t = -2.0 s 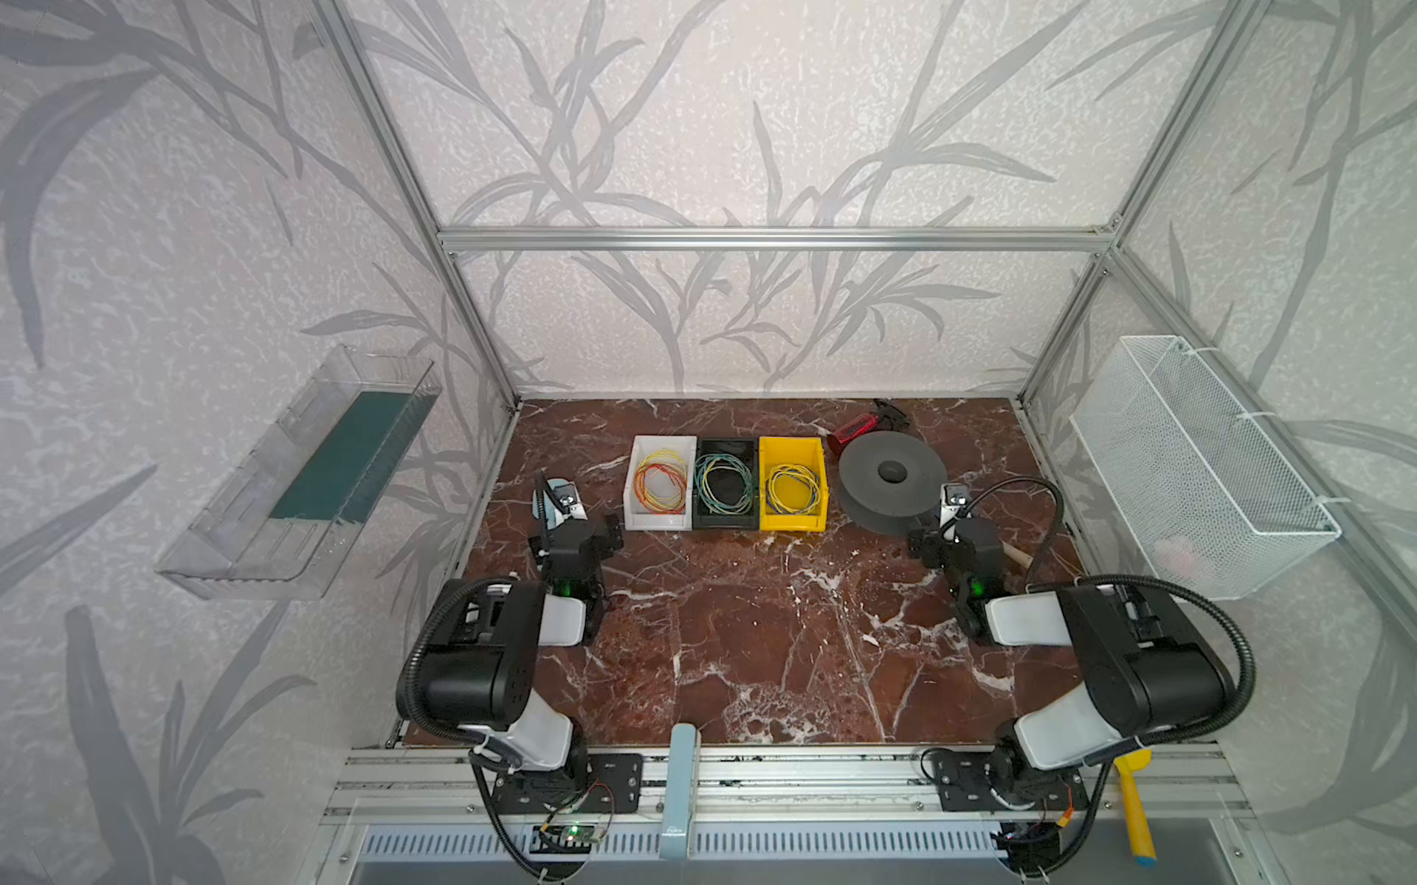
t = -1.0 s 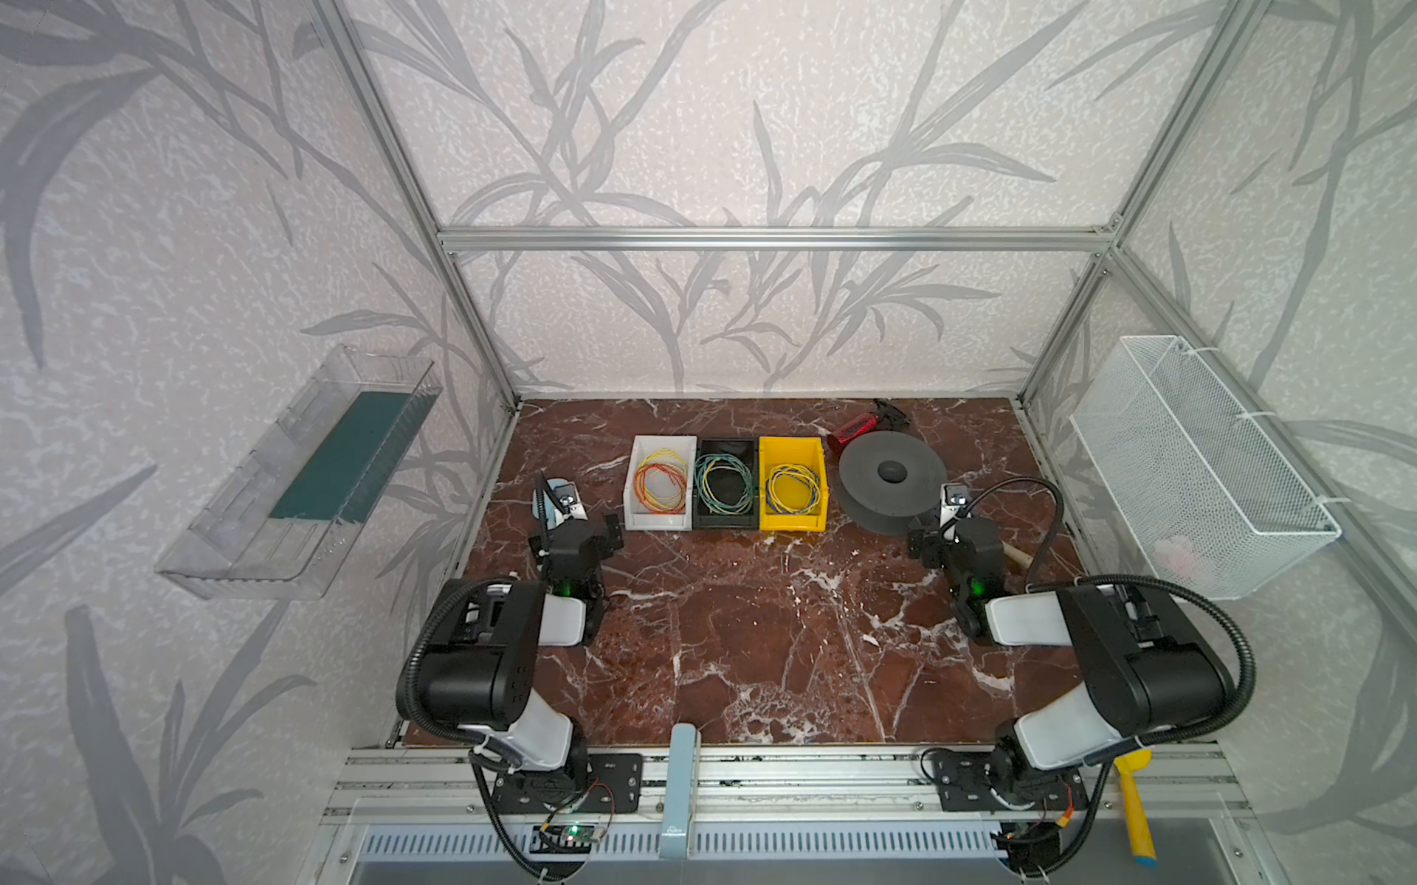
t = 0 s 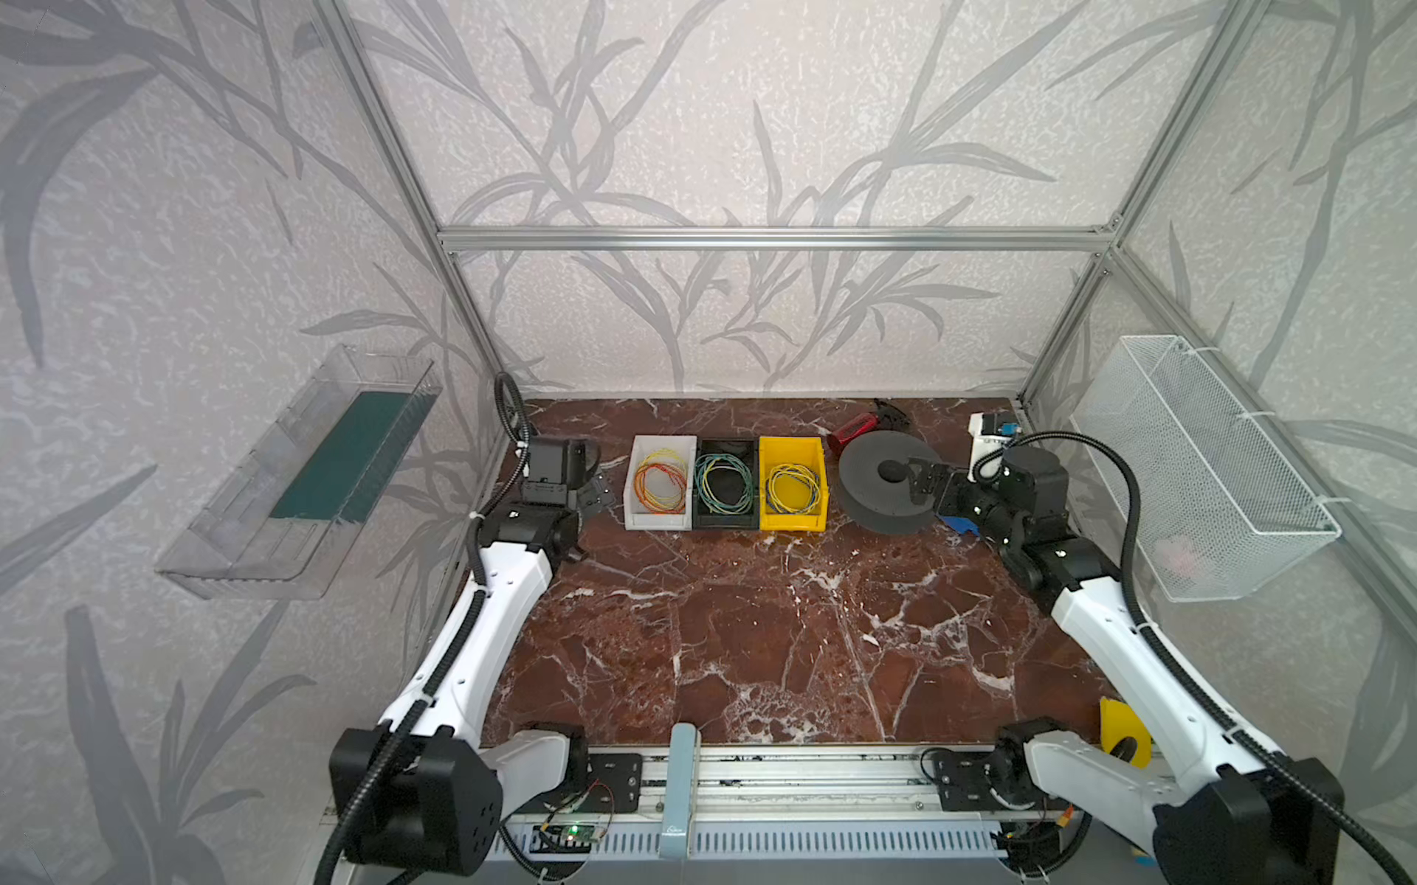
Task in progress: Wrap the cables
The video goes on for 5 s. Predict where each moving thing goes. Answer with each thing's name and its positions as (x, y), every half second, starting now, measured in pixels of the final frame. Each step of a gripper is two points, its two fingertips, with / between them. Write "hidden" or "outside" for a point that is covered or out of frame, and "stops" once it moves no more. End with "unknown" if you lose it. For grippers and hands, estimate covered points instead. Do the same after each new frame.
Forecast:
gray spool: (890, 482) (890, 482) (890, 482) (890, 479) (894, 461) (894, 473) (790, 580) (761, 600) (766, 611) stops
robot's left gripper: (532, 505)/(590, 480) (578, 509)/(635, 491) (586, 490)/(641, 474) (591, 486)/(646, 471) (593, 487)/(647, 472) (597, 491)/(650, 477) (597, 494)/(651, 481) (608, 511)/(661, 499) (666, 510)/(712, 502) (757, 500)/(791, 495) (765, 510)/(797, 503)
robot's right gripper: (908, 461)/(959, 467) (923, 497)/(960, 529) (911, 483)/(936, 515) (908, 474)/(918, 489) (916, 451)/(917, 452) (942, 432)/(944, 434) (798, 565)/(799, 566) (778, 569)/(779, 571) (793, 592)/(809, 606) (868, 537)/(899, 546) (862, 525)/(886, 542)

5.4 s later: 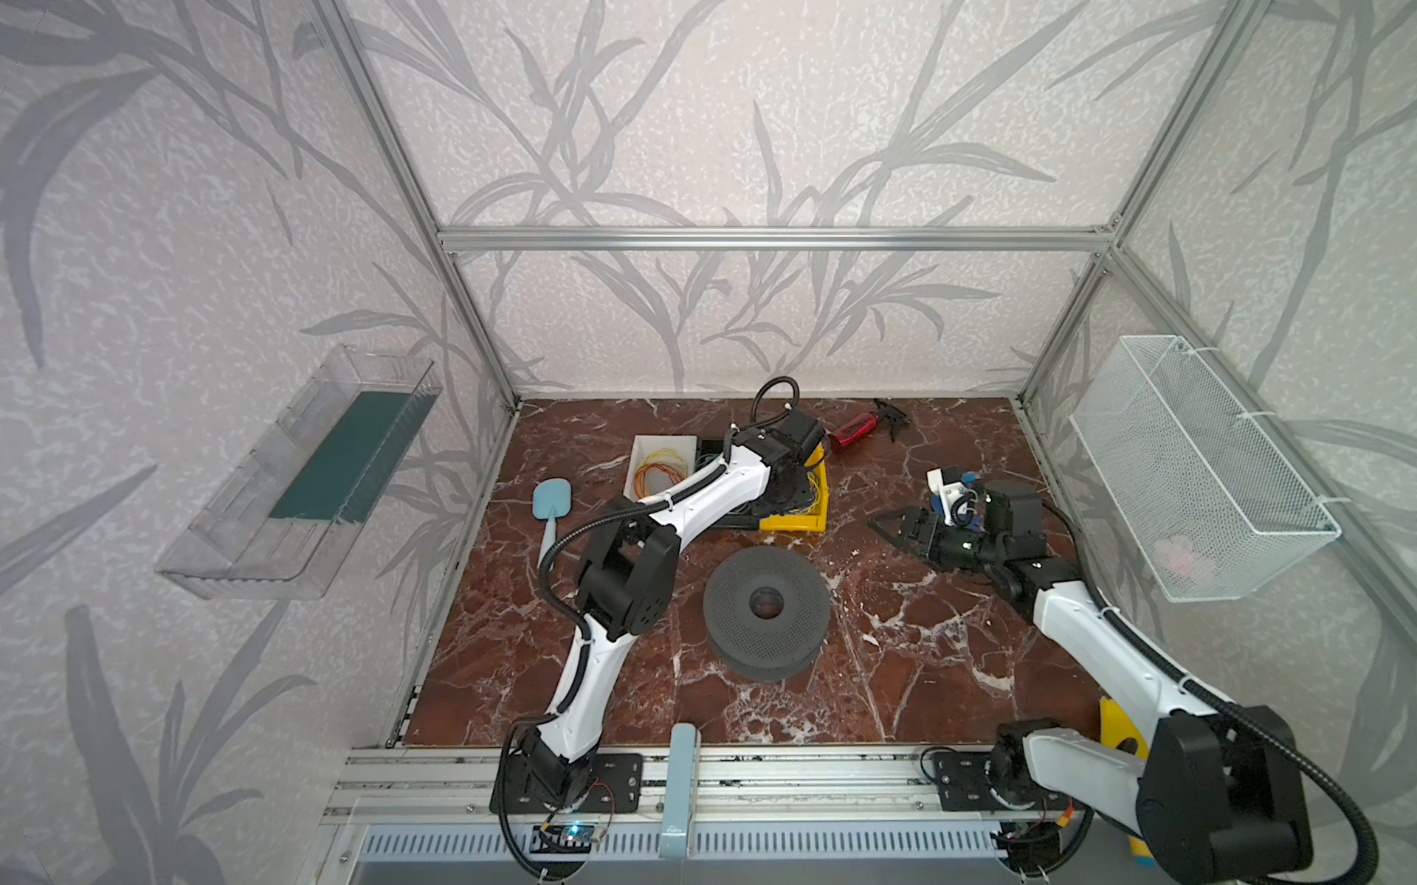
robot's left gripper: (773, 507)/(799, 500) (780, 501)/(802, 495) (780, 502)/(801, 496) (773, 502)/(794, 493) (774, 502)/(794, 493) (776, 503)/(794, 495) (777, 505)/(795, 497) (780, 501)/(789, 497) (782, 488)/(783, 488) (787, 465)/(787, 465) (786, 455)/(787, 455)

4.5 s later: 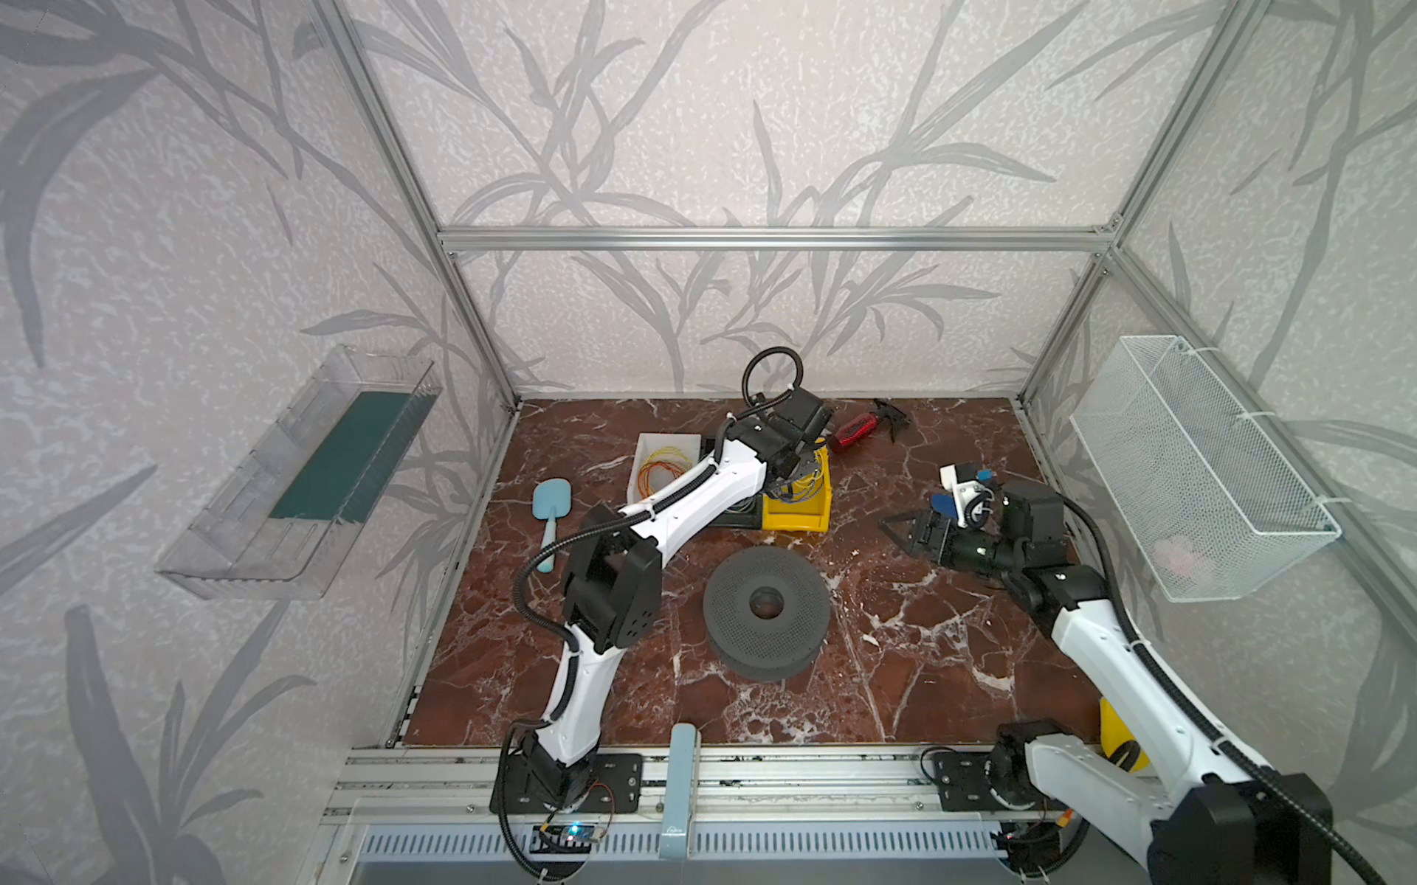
yellow cable: (797, 473) (803, 466) (801, 462) (787, 445) (759, 431) (744, 440) (735, 456) (713, 454) (693, 463) (677, 472) (668, 478)
blue cable: (801, 480) (815, 486) (813, 493) (801, 503) (797, 509) (797, 531) (797, 533) (797, 533) (797, 526) (798, 493) (799, 465)
robot's left gripper: (787, 465)/(787, 465) (786, 455)/(787, 455) (781, 461)/(781, 460) (764, 442)/(764, 442) (748, 440)/(748, 440) (725, 448)/(725, 447) (718, 465)/(719, 465) (693, 464)/(694, 464) (667, 473)/(667, 473) (654, 483)/(654, 483) (644, 487)/(645, 487)
robot's right gripper: (881, 522)/(908, 533) (883, 515)/(910, 525) (868, 514)/(895, 524) (825, 486)/(845, 492) (811, 506)/(827, 509) (797, 502)/(818, 505) (801, 523)/(830, 512) (788, 521)/(812, 504) (804, 509)/(805, 508) (816, 468)/(817, 468) (813, 439)/(814, 438)

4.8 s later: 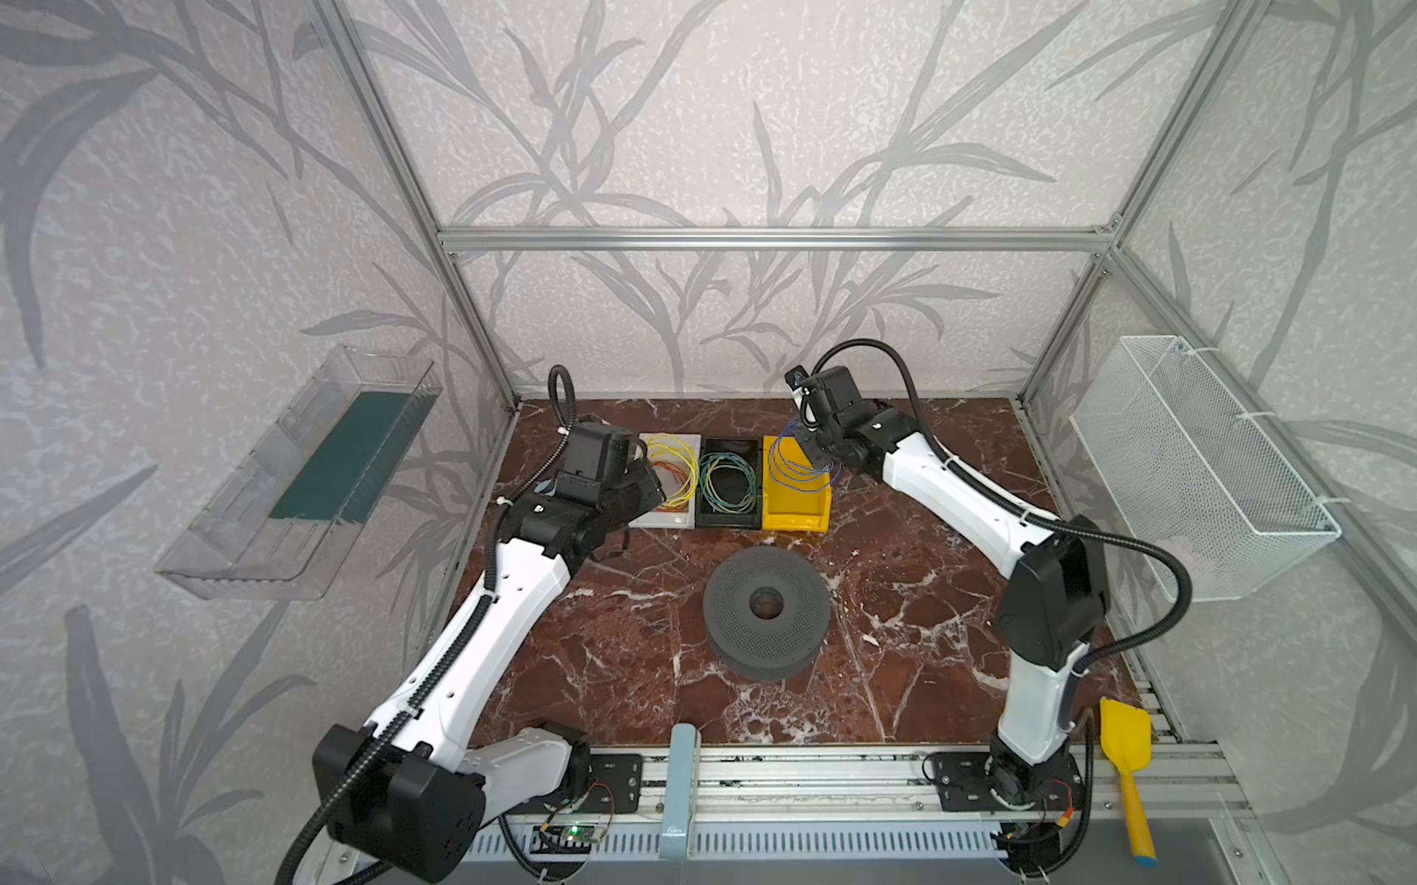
yellow cable: (669, 478) (667, 479) (667, 481) (695, 480) (756, 486) (797, 504) (804, 494) (807, 491) (799, 501) (802, 497) (818, 483)
robot's left gripper: (648, 484)/(648, 484) (640, 490)/(640, 490) (639, 494)/(639, 494) (669, 494)/(669, 494) (729, 500)/(729, 500) (762, 517)/(762, 517) (757, 517)/(770, 512) (693, 500)/(728, 508) (770, 510)/(805, 528) (775, 513)/(776, 513) (656, 489)/(657, 489)
robot's right gripper: (820, 429)/(821, 428) (813, 452)/(814, 451) (798, 450)/(812, 439) (794, 453)/(815, 439) (823, 494)/(841, 489) (820, 489)/(820, 487) (825, 493)/(825, 493) (830, 485)/(830, 485) (819, 495)/(820, 494) (822, 502)/(823, 501) (934, 474)/(936, 475)

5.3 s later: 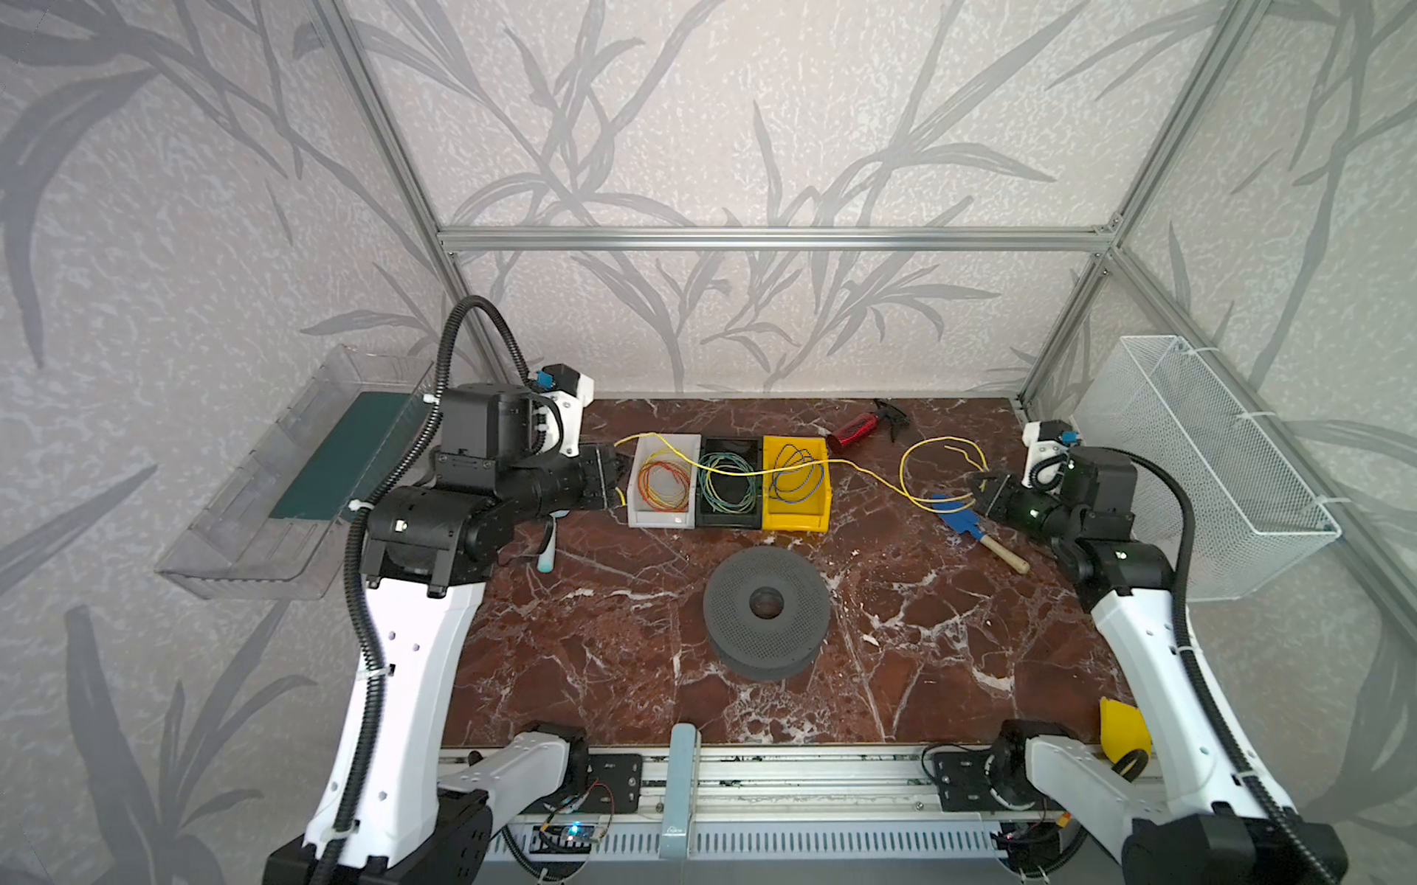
yellow cable: (837, 473) (850, 482) (843, 471) (832, 472) (813, 473) (793, 469) (776, 466) (778, 475) (780, 479) stops
robot's left gripper: (628, 461)/(629, 461) (635, 476)/(635, 476) (613, 418)/(613, 418) (613, 434)/(610, 427) (582, 476)/(616, 456) (584, 512)/(625, 501) (556, 493)/(604, 477) (556, 511)/(606, 494) (509, 493)/(563, 473) (514, 500)/(567, 481) (528, 499)/(553, 490)
robot's right gripper: (972, 478)/(974, 478) (998, 493)/(1000, 494) (980, 498)/(981, 499) (966, 485)/(968, 487) (948, 470)/(949, 472) (927, 467)/(928, 468) (921, 476)/(921, 477) (915, 478)/(916, 480) stops

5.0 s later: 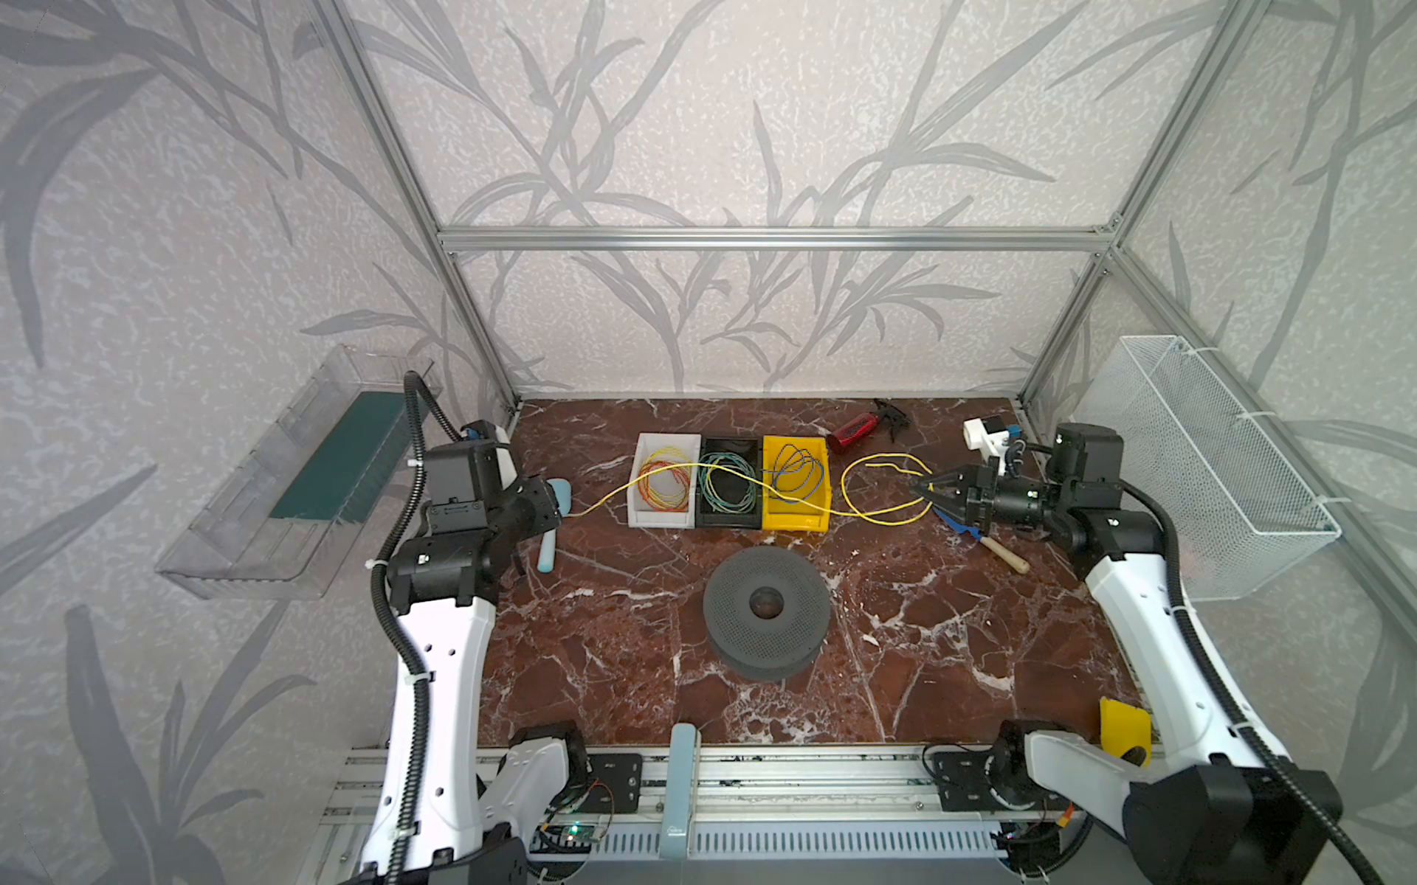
yellow cable: (784, 485) (782, 483) (776, 485) (779, 487) (787, 478) (770, 449) (747, 457) (723, 458) (723, 442) stops
robot's left gripper: (528, 499)/(553, 490) (535, 496)/(535, 496) (516, 449)/(516, 449) (527, 420)/(527, 419) (561, 450)/(596, 417) (752, 515)/(790, 505) (784, 478)/(817, 469) (772, 479)/(799, 470) (779, 461)/(779, 461) (757, 467)/(757, 467) (776, 481)/(776, 481)
robot's right gripper: (909, 485)/(909, 486) (910, 482)/(910, 483) (933, 512)/(934, 513) (944, 505)/(945, 506) (939, 478)/(940, 479) (895, 444)/(896, 445) (881, 455)/(881, 456) (868, 460)/(868, 461) (850, 474)/(850, 475) (891, 460)/(900, 471) (880, 468)/(884, 474)

